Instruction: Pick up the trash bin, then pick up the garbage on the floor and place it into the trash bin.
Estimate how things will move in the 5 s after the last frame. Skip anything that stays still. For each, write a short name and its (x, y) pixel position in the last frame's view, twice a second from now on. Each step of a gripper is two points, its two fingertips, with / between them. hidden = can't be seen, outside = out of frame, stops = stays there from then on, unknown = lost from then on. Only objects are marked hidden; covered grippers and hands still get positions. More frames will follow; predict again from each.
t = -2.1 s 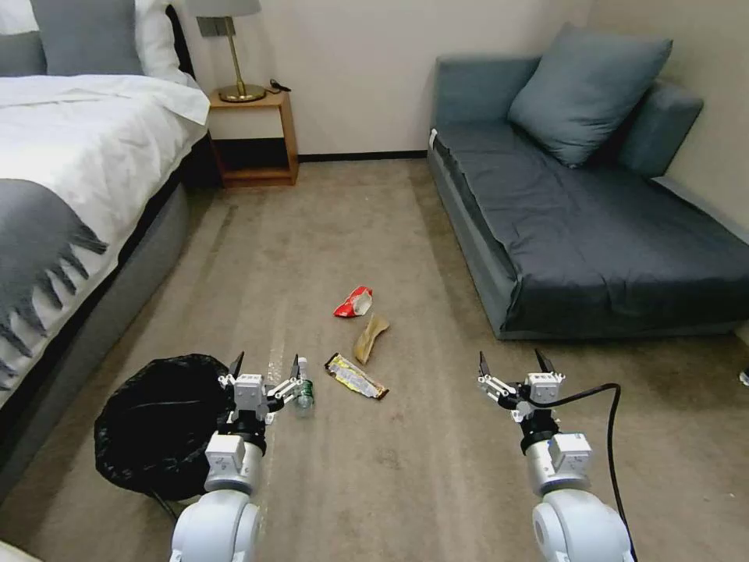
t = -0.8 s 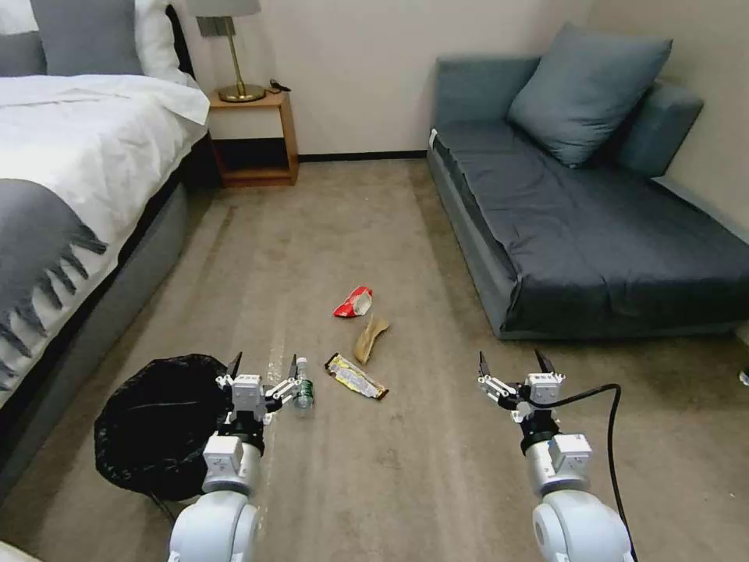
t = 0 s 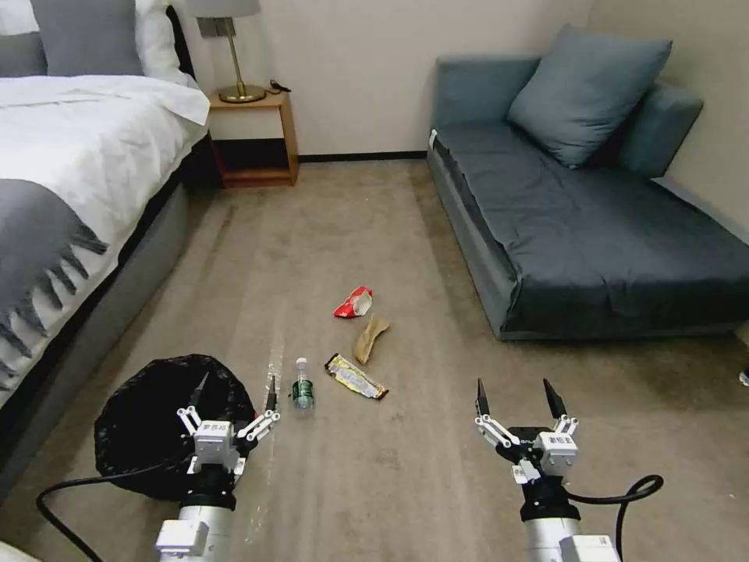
trash bin with black liner: (174, 429) (174, 429) (174, 429) (174, 429) (174, 429) (177, 428) (179, 428) (185, 430) (175, 433) (157, 435) (147, 437)
yellow and silver snack wrapper: (356, 377) (356, 377) (356, 377) (356, 377) (356, 377) (356, 377) (356, 377) (356, 377) (355, 380) (354, 385) (353, 404)
clear plastic bottle with green label: (303, 389) (303, 389) (303, 389) (303, 389) (303, 389) (303, 389) (303, 389) (303, 389) (302, 392) (300, 398) (297, 419)
crumpled brown paper bag: (370, 338) (370, 338) (370, 338) (370, 338) (370, 338) (370, 338) (370, 338) (370, 338) (369, 341) (369, 345) (369, 361)
red and white paper wrapper: (355, 303) (355, 303) (355, 303) (355, 303) (355, 303) (355, 303) (355, 303) (355, 303) (354, 305) (353, 309) (352, 321)
robot's left gripper: (210, 377)/(274, 380) (134, 359)/(196, 351) (92, 395)/(150, 393) (84, 393)/(141, 389) (94, 404)/(146, 397) (109, 414)/(140, 409) (125, 413)/(129, 412) (136, 399)/(138, 399) (80, 421)/(83, 420) stops
robot's right gripper: (546, 383)/(482, 383) (550, 387)/(486, 385) (547, 390)/(485, 385) (543, 397)/(483, 392) (546, 393)/(485, 387) (548, 394)/(487, 387) (550, 396)/(489, 389) (545, 399)/(485, 394) (533, 401)/(474, 399) (522, 405)/(464, 407) (518, 405)/(460, 408)

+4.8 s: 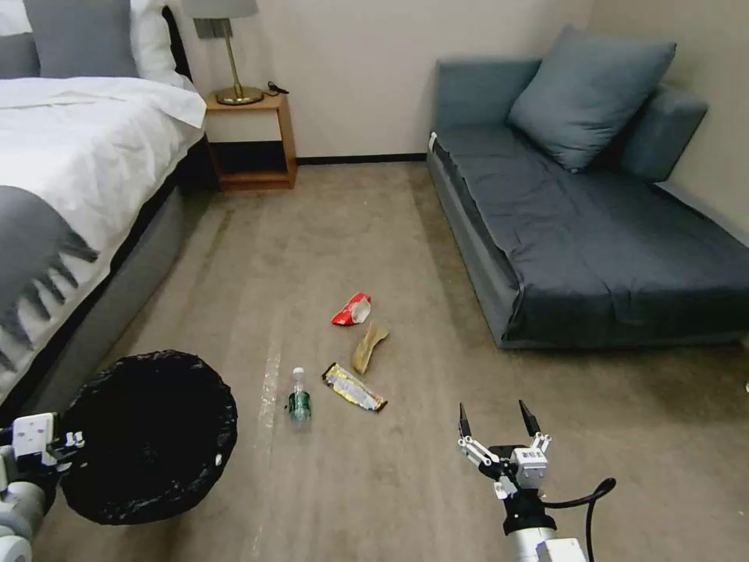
trash bin with black liner: (147, 437) (146, 438) (145, 439) (141, 451) (140, 464) (141, 466) (138, 465) (139, 462) (147, 465) (163, 464) (169, 461)
yellow and silver snack wrapper: (353, 388) (352, 424) (351, 460) (351, 469) (351, 469) (351, 469) (350, 469) (355, 455) (326, 391) (173, 391) (132, 389)
clear plastic bottle with green label: (300, 400) (293, 439) (287, 478) (286, 488) stops
crumpled brown paper bag: (369, 348) (369, 377) (369, 406) (369, 414) stops
red and white paper wrapper: (352, 310) (351, 333) (350, 356) (351, 362) stops
robot's left gripper: (79, 420)/(81, 420) (78, 424)/(80, 423) (77, 424)/(79, 424) (72, 435)/(74, 435) (70, 451)/(72, 450) (73, 448)/(75, 447) (67, 447)/(69, 447) (68, 446)/(70, 445) (78, 448)/(80, 447) (97, 446)/(99, 445) (104, 442)/(106, 441)
robot's right gripper: (521, 404)/(463, 407) (512, 408)/(455, 412) (502, 408)/(446, 414) (424, 426)/(379, 450) (380, 449)/(346, 480) (380, 465)/(351, 499) (375, 476)/(362, 492) (371, 476)/(370, 476) (351, 428)/(351, 428) (208, 426)/(208, 427) (168, 421)/(168, 421)

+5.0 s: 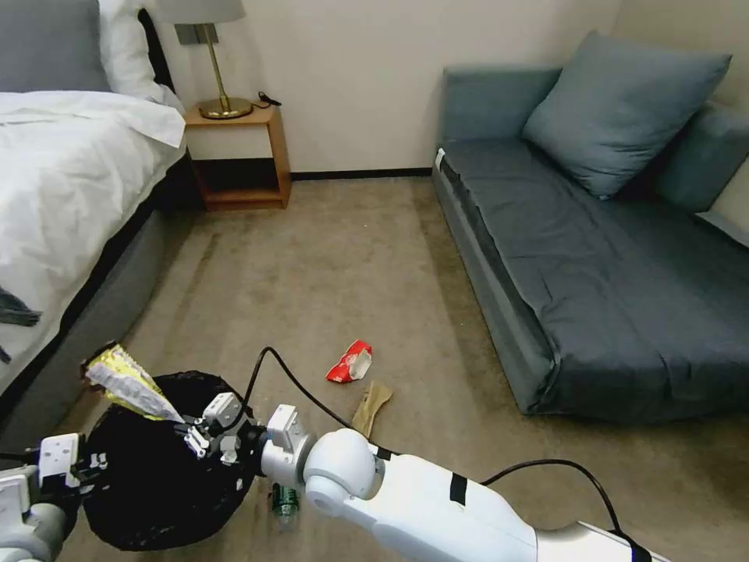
trash bin with black liner: (169, 461) (168, 458) (167, 455) (150, 450) (115, 443) (107, 440) (105, 440) (112, 440) (119, 440) (125, 440) (140, 443)
yellow and silver snack wrapper: (132, 389) (145, 418) (158, 448) (145, 457) (111, 450) (107, 446) (104, 446) (111, 446) (117, 446) (124, 446) (137, 449)
clear plastic bottle with green label: (286, 488) (286, 488) (286, 488) (286, 488) (286, 488) (286, 488) (286, 488) (297, 471) (309, 453) (321, 436) (321, 398)
robot's left gripper: (104, 442)/(106, 441) (110, 440)/(112, 440) (109, 439)/(111, 438) (78, 436)/(81, 435) (40, 429)/(43, 429) (28, 427)/(31, 427) (27, 428)/(30, 427) (27, 426)/(29, 426) (32, 427)/(34, 426) (51, 427)/(53, 426) (67, 430)/(69, 430)
robot's right gripper: (168, 421)/(168, 421) (197, 415)/(173, 442) (226, 404)/(181, 453) (310, 381)/(269, 417) (344, 439)/(309, 471) (310, 461)/(272, 493) (308, 461)/(269, 490) (313, 475)/(281, 500) (306, 480)/(294, 490) (329, 442)/(321, 447) (338, 400)/(329, 404)

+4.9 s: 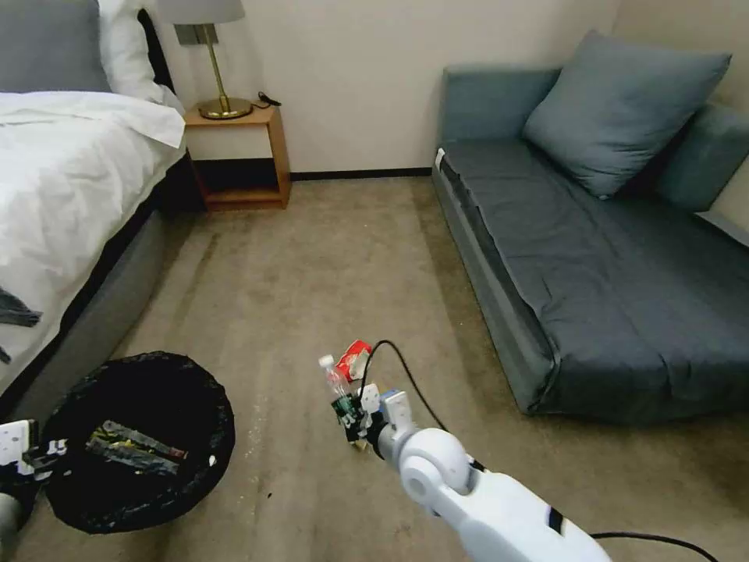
trash bin with black liner: (139, 443) (143, 445) (154, 445) (154, 442) (155, 440) (157, 438) (150, 440) (145, 440) (142, 437) (140, 439) (136, 443)
yellow and silver snack wrapper: (136, 448) (142, 451) (152, 450) (150, 452) (147, 454) (146, 455) (139, 456) (133, 456) (131, 454) (128, 456) (124, 460)
clear plastic bottle with green label: (344, 399) (227, 392) (147, 399) (167, 427) (183, 449) (186, 446) (180, 447) (175, 447) (173, 445) (170, 447) (167, 450)
crumpled brown paper bag: (369, 414) (369, 414) (369, 414) (369, 414) (369, 414) (369, 415) (368, 418) (367, 427) (366, 459) (365, 487) (365, 494)
red and white paper wrapper: (351, 363) (351, 363) (351, 363) (351, 363) (351, 363) (351, 363) (350, 366) (350, 372) (348, 397) (348, 418) (347, 422)
robot's left gripper: (66, 429)/(68, 428) (74, 431)/(76, 430) (85, 431)/(87, 430) (86, 426)/(89, 425) (86, 426)/(88, 425) (81, 423)/(83, 423) (67, 430)/(69, 430) (70, 427)/(72, 426) (68, 425)/(70, 425) (67, 425)/(69, 424) (65, 431)/(68, 431)
robot's right gripper: (347, 405)/(338, 409) (233, 402)/(222, 411) (159, 407)/(145, 417) (176, 404)/(134, 436) (219, 385)/(162, 427) (370, 337)/(326, 366) (425, 369)/(379, 393) (416, 387)/(371, 414) (408, 397)/(366, 426) (401, 421)/(360, 451) (399, 444)/(358, 463)

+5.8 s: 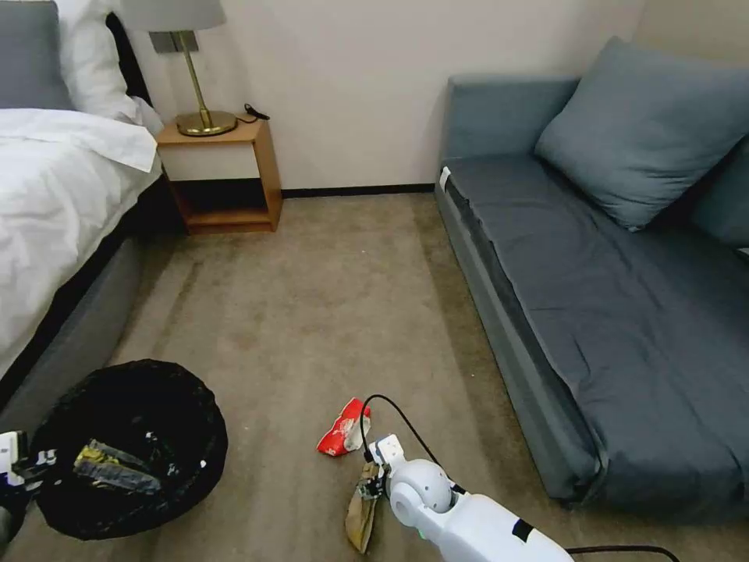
yellow and silver snack wrapper: (117, 467) (117, 468) (119, 467) (124, 465) (127, 463) (131, 461) (128, 464) (121, 470) stops
clear plastic bottle with green label: (161, 455) (162, 455) (164, 454) (168, 452) (172, 449) (175, 447) (172, 450) (164, 456) (159, 460) hidden hidden
crumpled brown paper bag: (365, 506) (380, 505) (371, 463) (321, 436) (252, 438) (184, 440) (151, 447) (141, 458) (134, 466) stops
robot's left gripper: (54, 439)/(56, 438) (52, 438)/(54, 438) (54, 439)/(56, 438) (61, 439)/(63, 438) (66, 433)/(68, 432) (69, 431)/(72, 431) (65, 435)/(67, 434) (49, 449)/(52, 448) (49, 450)/(51, 449) (52, 448)/(54, 447) (51, 444)/(53, 444)
robot's right gripper: (391, 464)/(361, 481) (381, 470)/(372, 475) (373, 443)/(373, 443) (290, 339)/(290, 339) (146, 345)/(145, 345) (168, 350)/(154, 355) (197, 347)/(149, 366) (335, 362)/(297, 392) (386, 395)/(350, 409) (374, 411)/(338, 422) (365, 421)/(348, 427)

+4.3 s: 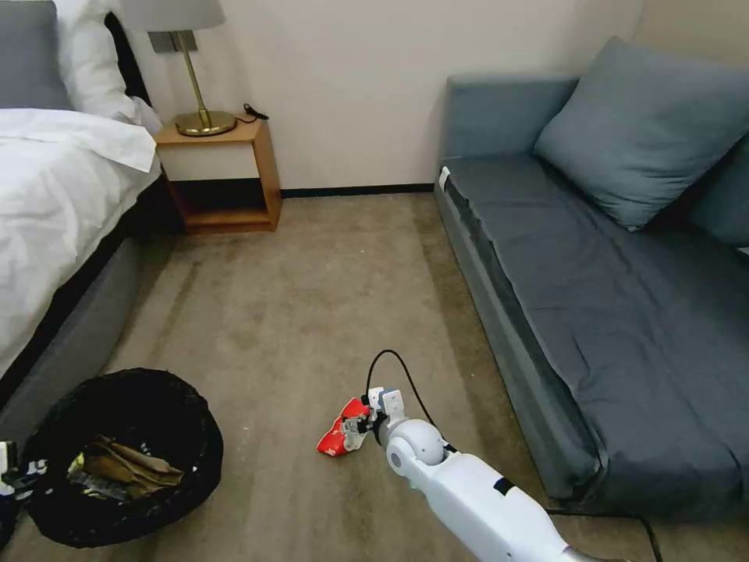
trash bin with black liner: (123, 458) (129, 453) (129, 452) (135, 450) (143, 449) (157, 447) (159, 446) (163, 441) (168, 438) (165, 433) (146, 416)
yellow and silver snack wrapper: (110, 478) (117, 472) (116, 469) (124, 469) (133, 468) (146, 464) (150, 461) (156, 460) (164, 459) (162, 455) (145, 444)
crumpled brown paper bag: (131, 468) (137, 462) (136, 460) (143, 459) (152, 458) (166, 455) (167, 453) (171, 451) (176, 449) (172, 443) (149, 431)
red and white paper wrapper: (346, 430) (346, 430) (350, 433) (327, 383) (263, 350) (149, 386) (188, 411) (183, 441) (188, 439) (186, 434) (166, 418)
robot's left gripper: (46, 450)/(48, 449) (53, 444)/(55, 444) (52, 443)/(54, 442) (56, 442)/(58, 441) (70, 439)/(72, 438) (83, 435)/(85, 435) (86, 433)/(88, 433) (89, 433)/(91, 432) (97, 432)/(99, 431) (94, 432)/(96, 432) (77, 432)/(78, 431)
robot's right gripper: (380, 406)/(344, 417) (369, 417)/(343, 426) (362, 423)/(357, 424) (366, 401)/(366, 401) (266, 334)/(266, 334) (174, 376)/(174, 376) (194, 378)/(183, 383) (239, 359)/(197, 384) (411, 313)/(363, 337) (528, 349)/(472, 357) (533, 353)/(477, 359)

